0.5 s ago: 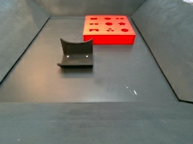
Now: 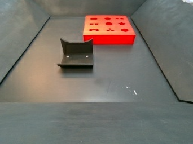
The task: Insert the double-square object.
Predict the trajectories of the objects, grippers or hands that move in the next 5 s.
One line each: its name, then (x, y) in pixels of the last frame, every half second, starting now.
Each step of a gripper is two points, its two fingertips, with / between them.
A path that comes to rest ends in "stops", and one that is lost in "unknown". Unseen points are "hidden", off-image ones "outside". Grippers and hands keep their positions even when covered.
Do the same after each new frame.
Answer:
red double-square peg: hidden hidden hidden (104, 1) (97, 4) (93, 5) (94, 6) (93, 8) (94, 11) (94, 13) (94, 14)
robot gripper: outside outside outside outside outside (93, 1)/(93, 0) (94, 2)/(94, 1) (93, 5)/(93, 3) (94, 8)/(94, 6) (94, 10)/(94, 8) (94, 11)/(94, 9)

